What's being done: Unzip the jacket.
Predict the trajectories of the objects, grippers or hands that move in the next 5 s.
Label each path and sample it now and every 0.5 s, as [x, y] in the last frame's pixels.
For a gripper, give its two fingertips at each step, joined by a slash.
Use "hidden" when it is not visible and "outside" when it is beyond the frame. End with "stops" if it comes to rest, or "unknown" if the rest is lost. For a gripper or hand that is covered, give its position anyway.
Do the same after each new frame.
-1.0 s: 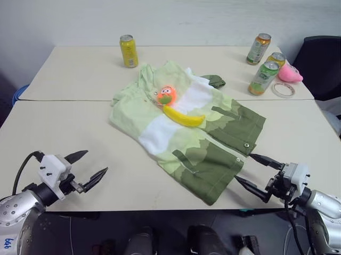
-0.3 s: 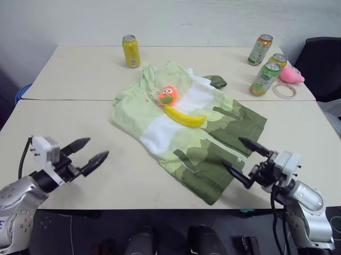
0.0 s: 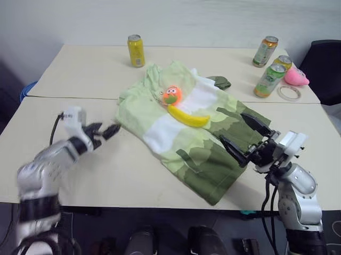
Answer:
green and white jacket: [188, 129] [184, 129] [178, 138] [171, 157] [169, 160] [167, 160] stops
yellow banana: [188, 118] [184, 118] [178, 130] [174, 153] [173, 157] [192, 149] [277, 122] [292, 137] [294, 140] [292, 138] [290, 138]
orange plush toy: [172, 96] [167, 95] [154, 112] [144, 137] [142, 142] [139, 143] [142, 142] [139, 143] [141, 142] [176, 140] [219, 137]
left gripper: [102, 123]/[121, 125] [128, 113]/[129, 114] [122, 153]/[123, 154] [110, 198]/[111, 199] [82, 175]/[91, 193] [108, 151]/[116, 176] [110, 149]/[120, 170] [103, 141]/[114, 159] [111, 140]/[120, 160] [114, 144]/[123, 163] [117, 147]/[127, 165]
right gripper: [240, 113]/[219, 136] [237, 123]/[216, 143] [238, 125]/[217, 147] [206, 139]/[197, 165] [177, 145]/[174, 171] [187, 145]/[184, 158] [266, 124]/[259, 131] [280, 123]/[262, 138] [162, 130]/[155, 152] [183, 132]/[176, 147] [222, 135]/[218, 143]

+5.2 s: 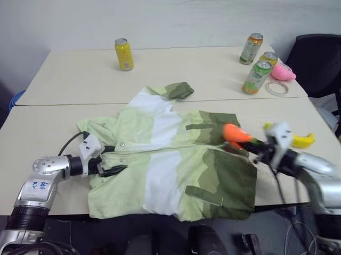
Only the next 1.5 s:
orange plush toy: [237, 135] [279, 145] [277, 149] [272, 160]
left gripper: [118, 148]/[128, 166] [118, 151]/[127, 170] [108, 150]/[118, 170] [95, 150]/[106, 171]
right gripper: [237, 135]/[234, 141] [279, 147]/[276, 151] [288, 133]/[278, 144] [300, 116]/[279, 138]

